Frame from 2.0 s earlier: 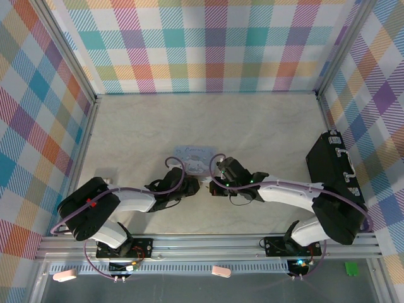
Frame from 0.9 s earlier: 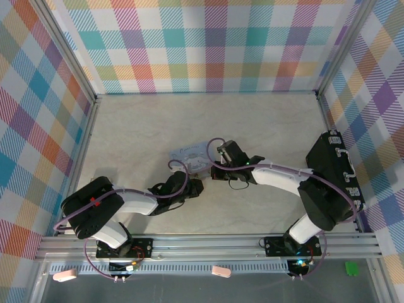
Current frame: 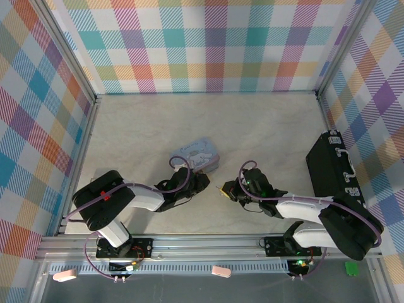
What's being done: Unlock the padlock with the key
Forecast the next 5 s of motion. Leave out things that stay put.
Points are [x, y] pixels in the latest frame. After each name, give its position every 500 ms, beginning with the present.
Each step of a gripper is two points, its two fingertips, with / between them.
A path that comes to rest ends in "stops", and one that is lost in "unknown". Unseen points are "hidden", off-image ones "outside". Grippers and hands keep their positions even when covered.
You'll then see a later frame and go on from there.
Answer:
small silver key: [218, 187] [216, 183] [216, 180] [216, 181] [217, 179] stops
robot's left gripper: [209, 178]/[210, 177] [212, 175]/[213, 174] [213, 175]/[214, 174] [213, 174]/[214, 173] [214, 172]/[215, 171] stops
robot's right gripper: [223, 186]/[224, 186] [221, 181]/[221, 181] [223, 180]/[223, 180] [221, 178]/[221, 178] [221, 178]/[221, 178] [223, 175]/[223, 175] [223, 178]/[223, 178] [222, 178]/[222, 178] stops

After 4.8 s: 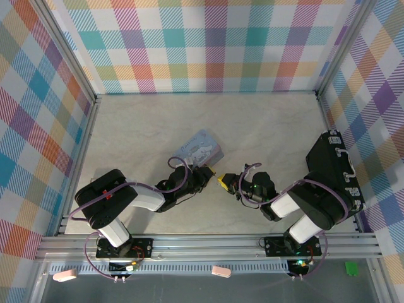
small silver key: [217, 177] [215, 175] [214, 173] [212, 171] [212, 167] [212, 164] [212, 160] [213, 157] [213, 158] stops
robot's left gripper: [214, 171]/[215, 170] [214, 171]/[214, 170] [212, 169]/[213, 168] [210, 165]/[211, 164] [211, 161]/[211, 160] [209, 156]/[210, 155] [209, 155]/[210, 154] [210, 154]/[211, 153] [211, 154]/[211, 153] [211, 154]/[212, 153] [214, 156]/[214, 155]
robot's right gripper: [221, 175]/[221, 175] [220, 175]/[220, 175] [219, 172]/[219, 173] [218, 168]/[218, 168] [217, 164]/[217, 165] [216, 159]/[216, 159] [217, 157]/[217, 157] stops

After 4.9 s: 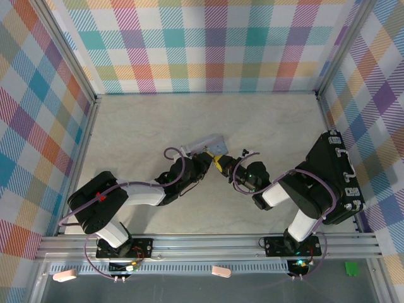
light blue cartoon tin box: [205, 153] [206, 153] [207, 158] stops
small silver key: [213, 160] [214, 163] [216, 174] [214, 181] stops
robot's left gripper: [214, 156]/[214, 155] [214, 156]/[215, 155] [215, 168]/[216, 167] [212, 174]/[213, 172] [211, 175]/[212, 174] [213, 176]/[214, 175] stops
robot's right gripper: [217, 156]/[217, 156] [218, 156]/[218, 156] [222, 167]/[227, 173] [227, 177]/[236, 174] [219, 187]/[227, 179] [214, 187]/[220, 179] [216, 184]/[220, 178] [217, 182]/[221, 177] [218, 178]/[220, 175] [217, 177]/[220, 176] [217, 179]/[219, 179]

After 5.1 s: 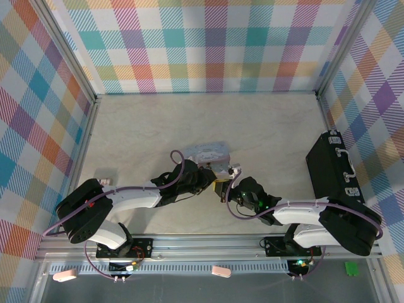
small black padlock: hidden hidden hidden hidden [199, 182] [199, 181] [200, 180] [205, 179] [206, 179] [206, 178] [203, 177]
small silver key: [213, 182] [212, 186] hidden hidden [200, 191] [199, 191] [201, 190] [202, 187] [203, 186] [203, 186] [199, 186]
robot's left gripper: [216, 175]/[217, 174] [211, 178]/[213, 177] [201, 182]/[202, 182] [200, 182]/[204, 182] [184, 164]/[196, 164] [172, 156]/[184, 154] [180, 154]/[190, 152] [181, 163]/[191, 160] stops
robot's right gripper: [217, 180]/[218, 179] [219, 180]/[229, 178] [235, 177]/[249, 176] [236, 177]/[250, 177] [229, 182]/[241, 183] [207, 181]/[218, 182] [206, 173]/[219, 174] [214, 168]/[225, 168] [211, 179]/[218, 180] [211, 176]/[215, 177] [208, 172]/[211, 173]

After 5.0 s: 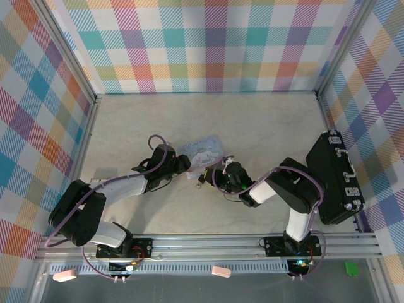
small black padlock: [203, 177] [203, 176] [204, 176] [207, 175] [210, 174] [217, 174] [235, 177] [253, 180] [253, 180] [250, 180] [249, 180]
small silver key: [199, 186] [200, 184] [199, 185] [201, 185] [204, 183] [212, 181] [231, 184] [251, 187] stops
robot's left gripper: [179, 164]/[189, 160] [179, 164]/[188, 160] [178, 165]/[187, 161] [178, 165]/[187, 161] [178, 165]/[187, 161] [178, 165]/[187, 161] [166, 166]/[176, 161] [143, 165]/[156, 160] [133, 171]/[148, 166] stops
robot's right gripper: [208, 172]/[211, 173] [209, 172]/[209, 172] [210, 173]/[210, 173] [213, 171]/[213, 171] [216, 169]/[216, 170] [220, 168]/[220, 168] [241, 162]/[241, 162] [261, 173]/[261, 173] [257, 175]/[257, 175] [252, 174]/[255, 174] [251, 165]/[259, 166]

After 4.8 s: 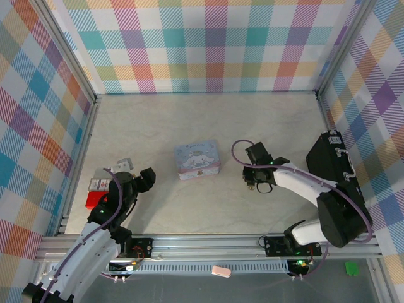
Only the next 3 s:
robot's left gripper: [133, 172]/[148, 168] [116, 166]/[139, 158] [111, 161]/[134, 155] [124, 152]/[146, 150] [125, 147]/[147, 145] stops
robot's right gripper: [251, 173]/[255, 174] [261, 151]/[279, 151] [267, 151]/[289, 151] [272, 152]/[293, 152] [272, 147]/[294, 148] stops

